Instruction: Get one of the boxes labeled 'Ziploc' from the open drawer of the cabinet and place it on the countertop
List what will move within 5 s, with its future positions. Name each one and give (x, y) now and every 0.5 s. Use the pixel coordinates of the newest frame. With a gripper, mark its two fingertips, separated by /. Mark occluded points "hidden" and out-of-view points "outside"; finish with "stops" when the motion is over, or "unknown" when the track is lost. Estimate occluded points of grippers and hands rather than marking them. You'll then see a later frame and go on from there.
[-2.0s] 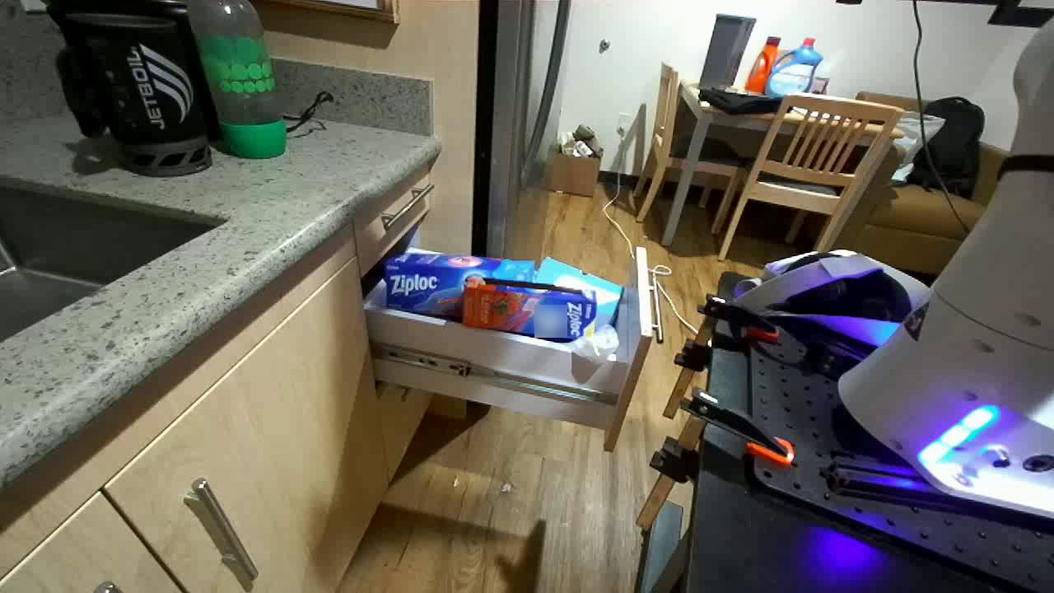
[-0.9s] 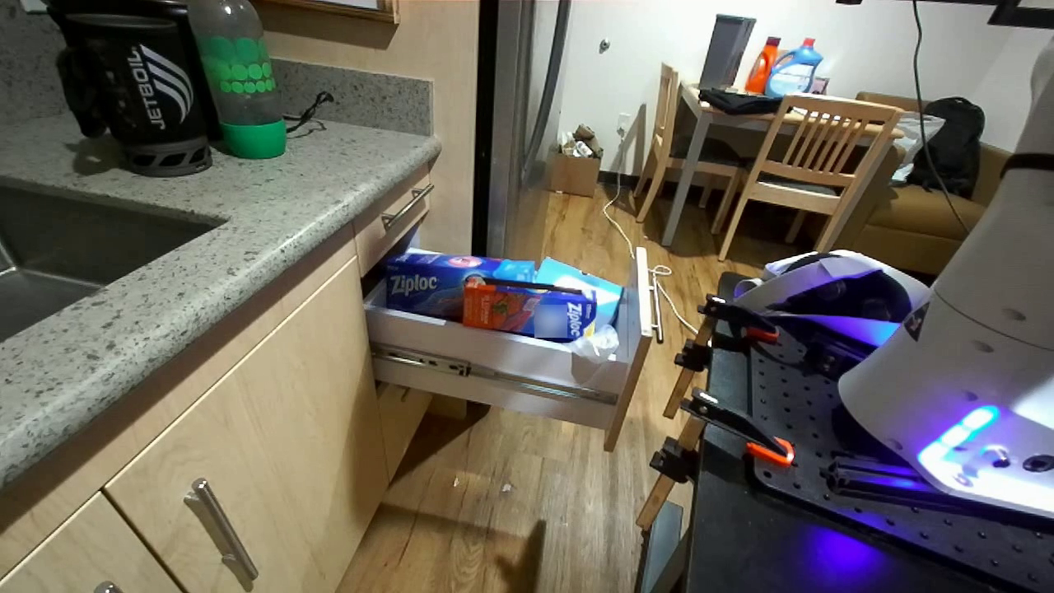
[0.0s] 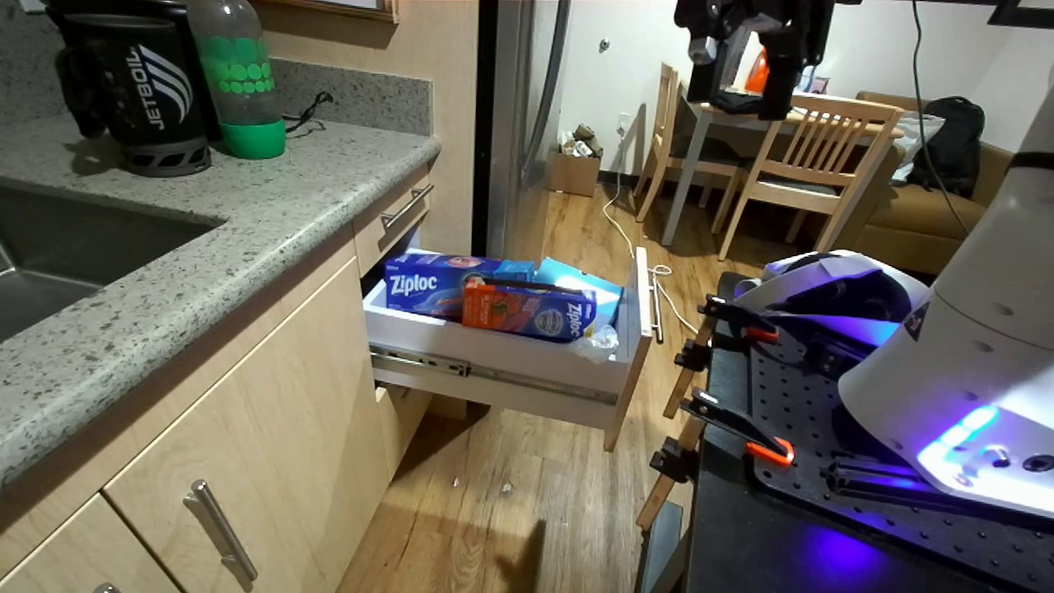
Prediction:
gripper: (763, 120)/(701, 102) (740, 103)/(680, 96) (720, 103)/(661, 98) (664, 119)/(613, 130) (648, 136)/(604, 154) (643, 143)/(602, 166) (623, 176)/(589, 204) (600, 202)/(575, 229) (586, 195)/(572, 227) (584, 199)/(570, 230) (577, 223)/(570, 255)

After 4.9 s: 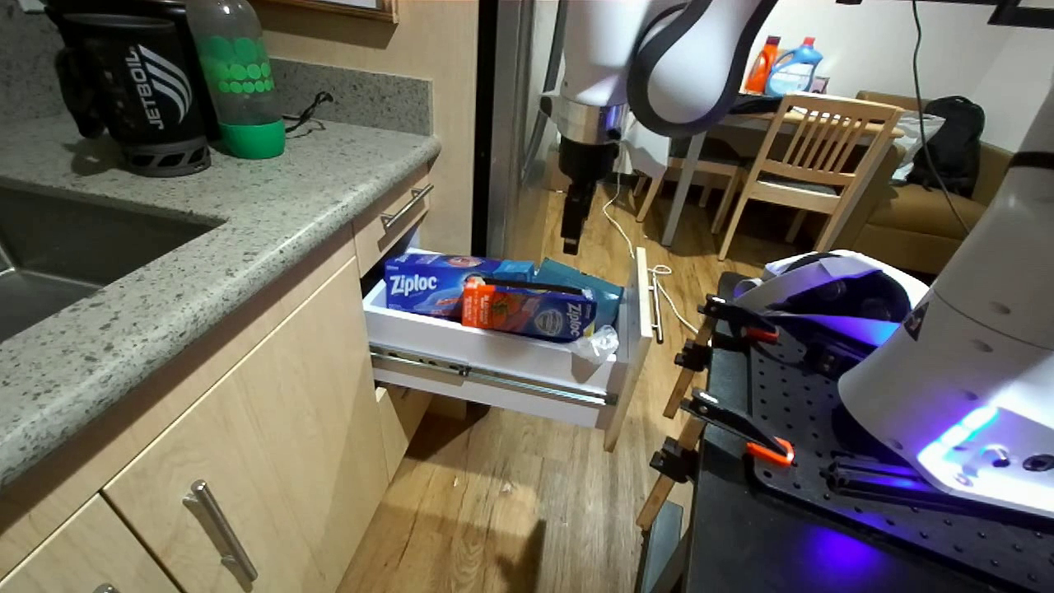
gripper: (579, 219)/(570, 250) (574, 240)/(571, 271) (573, 260)/(570, 288) (583, 274)/(579, 300) (571, 270)/(566, 297) (553, 285)/(551, 310) (554, 283)/(553, 306) (570, 270)/(570, 291) (559, 271)/(559, 291) (555, 277)/(556, 297) (555, 285)/(557, 305)

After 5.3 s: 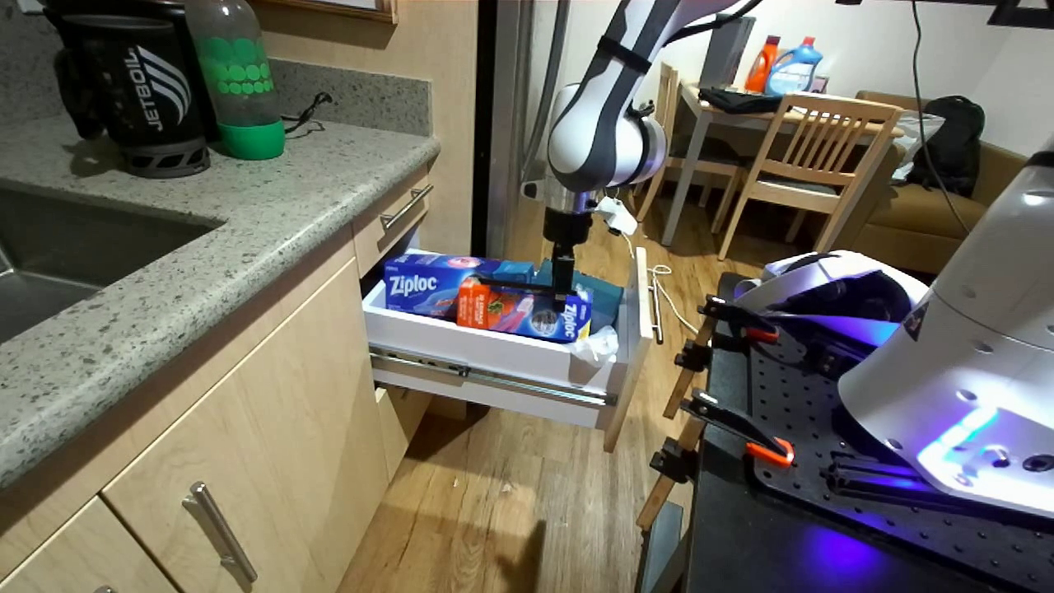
orange and blue Ziploc box: (524, 310) (524, 306) (524, 302) (525, 295) (544, 248) (561, 202) (552, 174) (541, 148) (539, 142) (533, 134) (522, 117)
gripper: (557, 288)/(560, 309) (556, 292)/(557, 310) (553, 301)/(553, 308) (555, 291)/(555, 293) (576, 242)/(576, 243) (594, 203)/(594, 204) (592, 174)/(591, 175) (573, 154)/(572, 155) (570, 133)/(566, 138) (565, 124)/(564, 125) (560, 109)/(560, 110)

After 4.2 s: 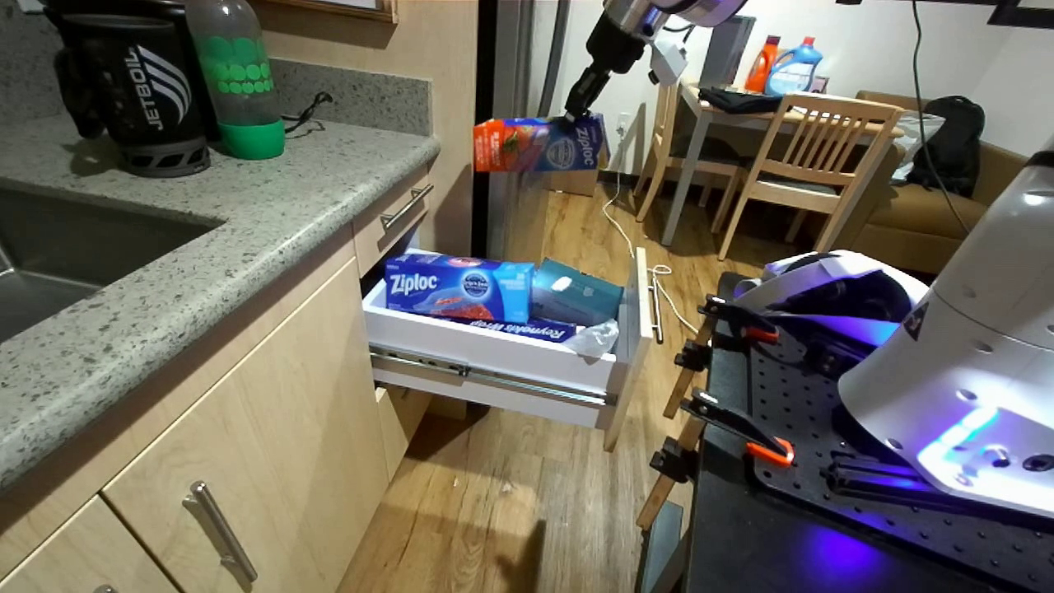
orange and blue Ziploc box: (540, 143) (529, 127) (518, 111) (506, 95) (483, 86) (467, 87) (460, 85) (442, 76) (415, 75) (384, 79) (369, 87)
gripper: (566, 128)/(565, 129) (564, 121)/(563, 121) (555, 101)/(555, 101) (537, 81)/(536, 82) (515, 76)/(515, 77) (497, 76)/(497, 77) (496, 76)/(495, 76) (478, 62)/(477, 63) (450, 68)/(449, 68) (417, 70)/(417, 70) (401, 78)/(401, 79)

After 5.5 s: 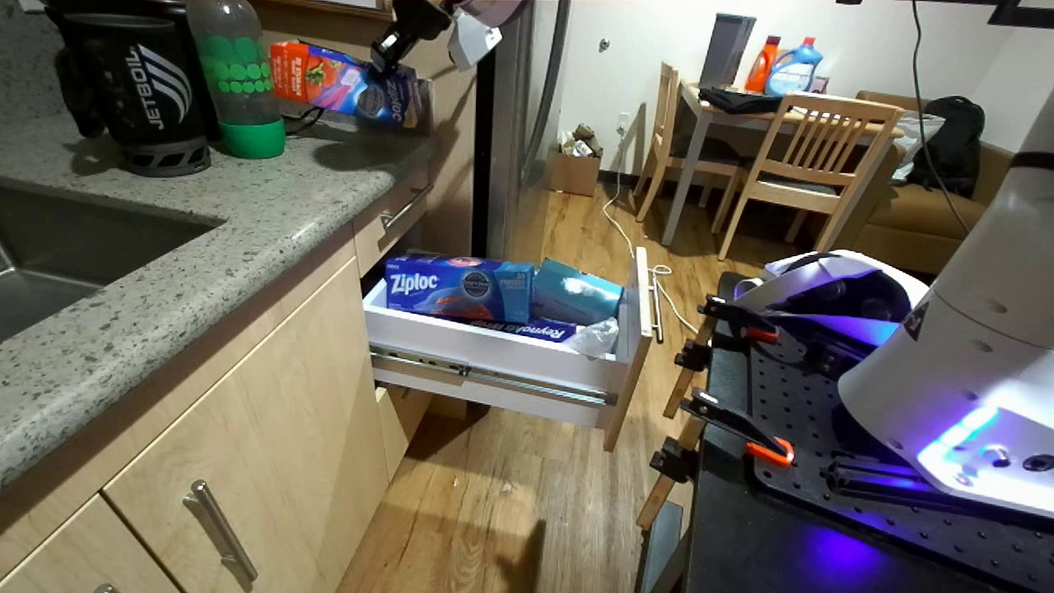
orange and blue Ziploc box: (343, 86) (338, 93) (335, 100) (333, 108) stops
gripper: (376, 75)/(376, 76) (368, 85)/(367, 85) (360, 97)/(360, 97) (360, 102)/(359, 103) (362, 105)/(361, 106) (362, 105)/(361, 106) (362, 106)/(361, 106) (367, 101)/(359, 108) (384, 83)/(362, 101) (392, 58)/(365, 78) (407, 39)/(383, 62)

